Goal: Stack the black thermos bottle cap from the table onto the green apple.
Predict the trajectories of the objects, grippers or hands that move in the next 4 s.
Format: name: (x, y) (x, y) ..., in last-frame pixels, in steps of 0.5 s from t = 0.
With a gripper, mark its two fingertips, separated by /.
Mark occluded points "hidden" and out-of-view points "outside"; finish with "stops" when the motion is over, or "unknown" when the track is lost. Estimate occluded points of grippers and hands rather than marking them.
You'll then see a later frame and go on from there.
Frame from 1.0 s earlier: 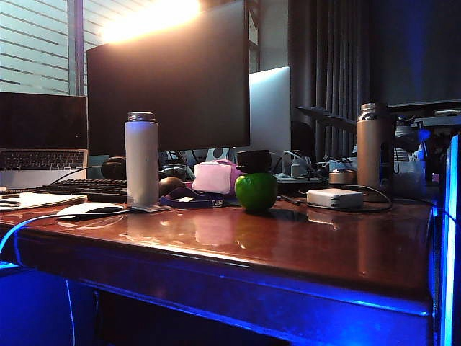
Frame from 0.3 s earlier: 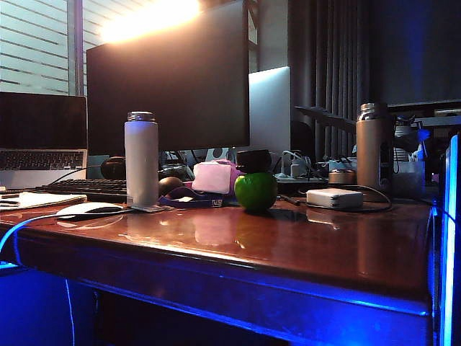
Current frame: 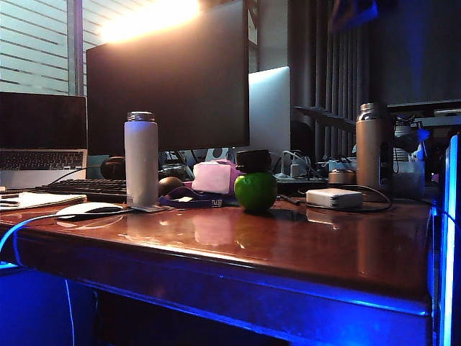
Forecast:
robot's right gripper: (334, 27)/(335, 27) (411, 11)/(412, 11) outside outside outside outside outside outside outside

